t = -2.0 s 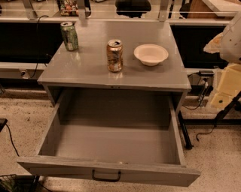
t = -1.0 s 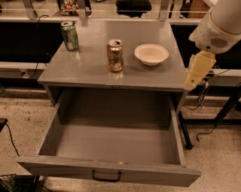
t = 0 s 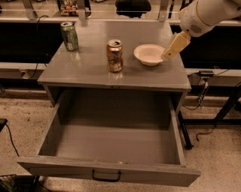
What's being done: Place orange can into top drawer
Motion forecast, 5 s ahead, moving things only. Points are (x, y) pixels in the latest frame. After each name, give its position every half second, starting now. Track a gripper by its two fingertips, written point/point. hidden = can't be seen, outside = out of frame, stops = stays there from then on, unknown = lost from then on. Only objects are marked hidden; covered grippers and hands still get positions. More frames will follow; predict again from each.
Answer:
orange can: (115, 56) (115, 56) (115, 56) (115, 56) (115, 56) (115, 56) (115, 56) (115, 56) (114, 55) (113, 50) (110, 41)
robot gripper: (163, 59)/(179, 14) (156, 68)/(167, 27) (148, 78)/(156, 39) (137, 82)/(145, 44) (132, 80)/(140, 43) (123, 76)/(134, 41) (111, 68)/(127, 38) (106, 64)/(121, 41) (104, 58)/(114, 44) (103, 53)/(111, 38) (99, 45)/(107, 28)

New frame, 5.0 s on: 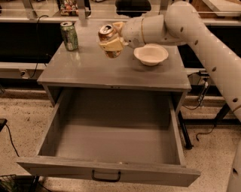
orange can: (110, 41) (110, 45) (111, 46) (106, 57) (99, 78) (99, 81) (104, 89) (111, 109) (116, 120) (119, 127) (119, 131)
robot gripper: (99, 45)/(107, 28) (99, 48)/(107, 31) (100, 49)/(108, 31) (94, 61)/(103, 42) (86, 83)/(96, 62) (87, 86)/(96, 65) (91, 94)/(101, 73) (99, 113)/(108, 94) (105, 124)/(113, 105) (108, 132)/(115, 112) (110, 137)/(116, 117)

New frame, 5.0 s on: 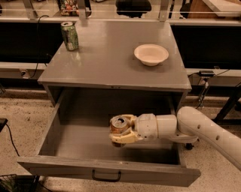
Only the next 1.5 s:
orange can: (119, 131) (120, 134) (120, 137) (120, 139)
robot gripper: (110, 137)/(116, 117) (111, 143)/(114, 117) (112, 150)/(113, 117) (113, 155)/(111, 117)

